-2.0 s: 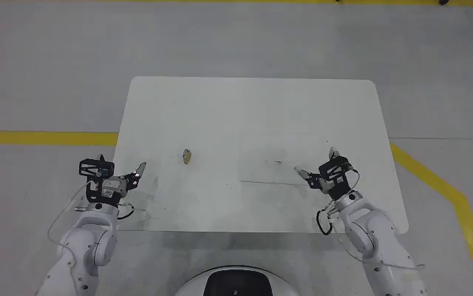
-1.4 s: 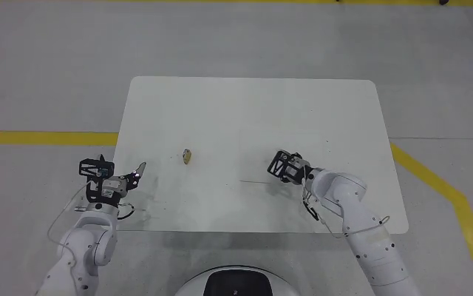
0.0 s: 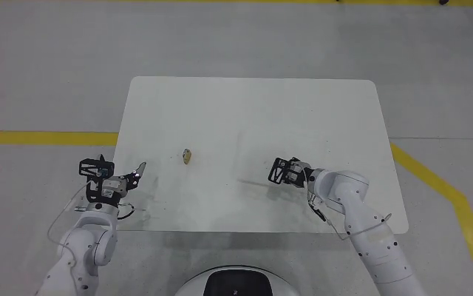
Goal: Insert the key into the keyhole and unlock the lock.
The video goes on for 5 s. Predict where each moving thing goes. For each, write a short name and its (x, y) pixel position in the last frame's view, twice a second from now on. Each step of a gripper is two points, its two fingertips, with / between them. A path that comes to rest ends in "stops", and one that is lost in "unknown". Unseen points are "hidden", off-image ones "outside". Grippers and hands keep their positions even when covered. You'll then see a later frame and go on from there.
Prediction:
small silver key: hidden hidden hidden hidden hidden (286, 158) (294, 155) (302, 152) (297, 149) (284, 154) (279, 156)
white sheet of paper: (276, 158) (273, 161) (272, 162) (274, 163) (277, 163) (279, 164) (287, 166) (295, 168) stops
robot's left gripper: (99, 156)/(148, 163) (92, 155)/(142, 162) (150, 148)/(190, 174) (199, 146)/(227, 179) (210, 151)/(235, 183) (222, 151)/(244, 184) (214, 126)/(250, 161) (193, 122)/(235, 154) (188, 124)/(187, 127) (210, 143)/(180, 113) (244, 151)/(226, 123)
robot's right gripper: (276, 165)/(276, 165) (273, 168)/(273, 168) (271, 170)/(271, 170) (276, 168)/(277, 167) (275, 168)/(276, 168) (283, 161)/(283, 160) (301, 153)/(302, 152) (301, 153)/(301, 152) (297, 147)/(297, 147) (286, 149)/(286, 149) (280, 150)/(280, 150)

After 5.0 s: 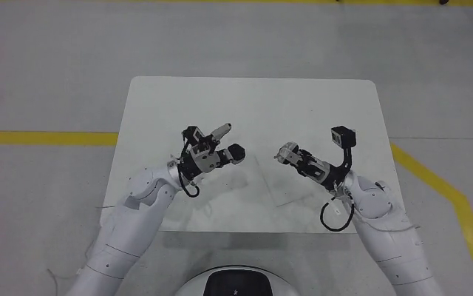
small silver key: (279, 156) (273, 154) (271, 156) (268, 157) (266, 158) (264, 158) (263, 161) (264, 169) (263, 170) (262, 170) (277, 163)
robot's left gripper: (244, 151)/(226, 123) (262, 161)/(259, 149) (265, 161)/(265, 153) (265, 158)/(265, 157) (261, 153)/(261, 153) (257, 152)/(257, 152) (257, 161)/(257, 160) (258, 166)/(258, 166) (259, 166)/(259, 166) (259, 165)/(260, 164) (235, 156)/(240, 151)
robot's right gripper: (280, 150)/(280, 150) (274, 148)/(274, 148) (272, 153)/(272, 153) (266, 155)/(266, 155) (267, 156)/(267, 156) (266, 164)/(266, 164) (276, 173)/(272, 161) (267, 175)/(267, 169) (265, 171)/(265, 170) (263, 171)/(263, 171) (284, 156)/(284, 155)

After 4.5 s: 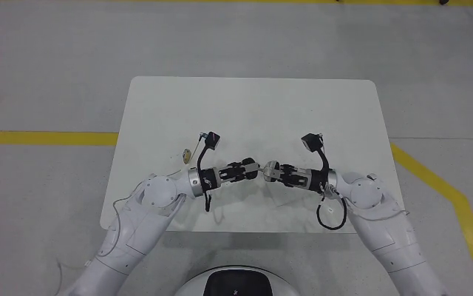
small silver key: (262, 170) (277, 163) (291, 156) (306, 149) stops
brass padlock: (187, 156) (187, 156) (187, 156) (187, 156) (187, 156) (187, 156) (187, 156) (188, 157) (196, 151) (208, 141) (220, 131)
robot's left gripper: (259, 165)/(260, 164) (235, 156)/(240, 151) (206, 135)/(199, 126) (186, 133)/(201, 142) (150, 179)/(184, 183) (161, 155)/(190, 159) (172, 148)/(193, 152) (187, 151)/(189, 151) (175, 135)/(175, 135) (196, 120)/(195, 119) (219, 129)/(219, 129)
robot's right gripper: (263, 171)/(263, 171) (284, 156)/(284, 155) (309, 150)/(309, 150) stops

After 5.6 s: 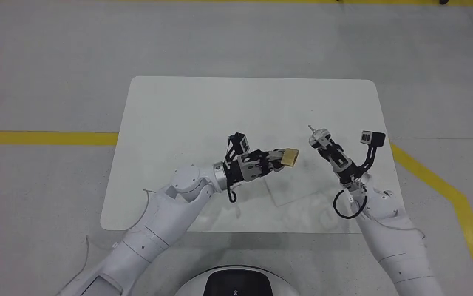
small silver key: (312, 129) (299, 133) (291, 138) (311, 124) (317, 123) (319, 128) (302, 136) (297, 137) stops
brass padlock: (287, 157) (288, 153) (276, 145) (269, 131) (273, 128) (273, 128) (274, 130) (278, 138) (282, 134) stops
robot's left gripper: (286, 154)/(286, 154) (287, 150)/(287, 149) (280, 137)/(280, 137) (277, 127)/(277, 127) (279, 124)/(279, 124) (279, 124)/(279, 124) (279, 124)/(279, 124) (282, 134)/(282, 134) (287, 130)/(287, 130) stops
robot's right gripper: (315, 132)/(315, 132) (303, 135)/(303, 135) (292, 143)/(292, 142) (317, 127)/(316, 127) (319, 126)/(319, 126) (320, 132)/(320, 132) (305, 140)/(306, 140) (300, 141)/(300, 141) stops

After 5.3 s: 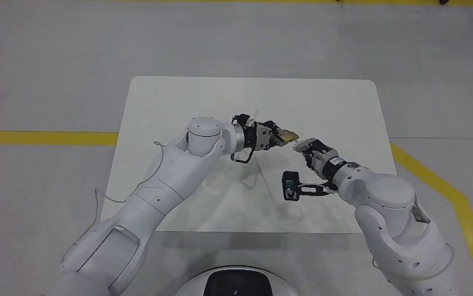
small silver key: (296, 141) (293, 140) (291, 139) (289, 135) (287, 129) (288, 128) (286, 126) (289, 127) (288, 127) (284, 121) (283, 123)
brass padlock: (286, 136) (285, 136) (284, 136) (282, 131) (279, 123) (281, 121) (280, 119) (282, 121) (282, 119) (276, 115) (275, 117)
robot's left gripper: (289, 134)/(290, 133) (291, 135)/(291, 135) (291, 135)/(291, 135) (282, 125)/(282, 125) (282, 118)/(282, 118) (285, 115)/(285, 114) (284, 113)/(284, 113) (288, 115)/(288, 115) (287, 114)/(287, 114) (280, 111)/(280, 110) (278, 113)/(278, 112)
robot's right gripper: (299, 144)/(299, 144) (297, 143)/(297, 143) (295, 141)/(295, 139) (294, 155)/(310, 109) (286, 167)/(304, 117) (284, 142)/(286, 137) (292, 131)/(292, 131) (288, 133)/(288, 133) (286, 146)/(292, 123) (282, 147)/(311, 101) (279, 132)/(287, 119)

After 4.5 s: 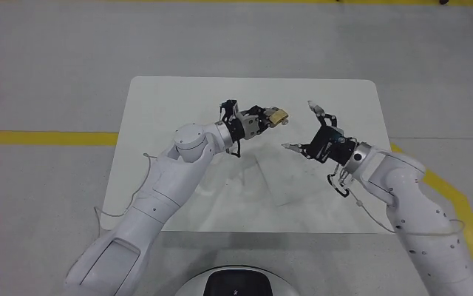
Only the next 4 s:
small silver key: (284, 121) (283, 123) (283, 122) (285, 120) (290, 118) (294, 116) (286, 135) (275, 158) (271, 167)
brass padlock: (276, 115) (275, 117) (275, 116) (276, 114) (279, 113) (281, 114) (275, 131) (268, 152) (264, 160)
robot's left gripper: (280, 111)/(280, 110) (278, 113)/(278, 112) (278, 111)/(278, 110) (279, 111)/(279, 110) (279, 110)/(279, 110) (277, 110)/(277, 110) (274, 127)/(274, 127) (267, 155)/(268, 155) (252, 160)/(273, 149)
robot's right gripper: (282, 147)/(311, 101) (279, 132)/(287, 119) (283, 123)/(283, 122) (283, 123)/(283, 123) (287, 122)/(288, 122) (297, 116)/(298, 115) (307, 124)/(335, 97) stops

